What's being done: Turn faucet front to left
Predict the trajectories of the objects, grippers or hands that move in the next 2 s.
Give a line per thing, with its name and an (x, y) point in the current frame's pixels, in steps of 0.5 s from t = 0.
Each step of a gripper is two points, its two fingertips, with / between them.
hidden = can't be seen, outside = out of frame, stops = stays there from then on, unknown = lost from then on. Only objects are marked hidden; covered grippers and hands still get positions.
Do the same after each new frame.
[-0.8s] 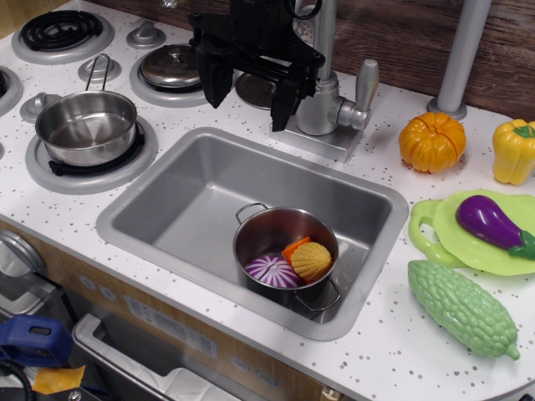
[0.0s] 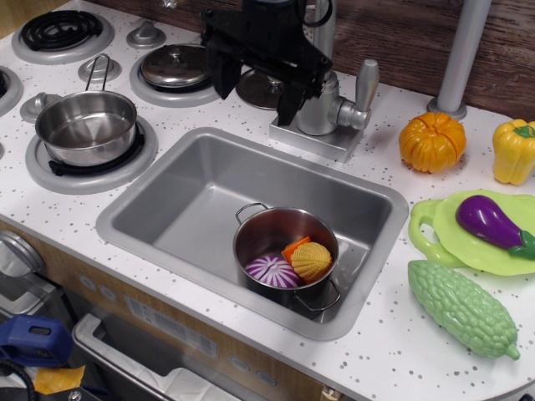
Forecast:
gray faucet spout: (306, 40) (306, 40) (302, 37) (294, 32) (286, 26)
black robot gripper: (223, 99)/(283, 124) (241, 75)/(299, 101) (242, 70)/(283, 87) (234, 59)/(263, 71) (220, 42)/(245, 53)

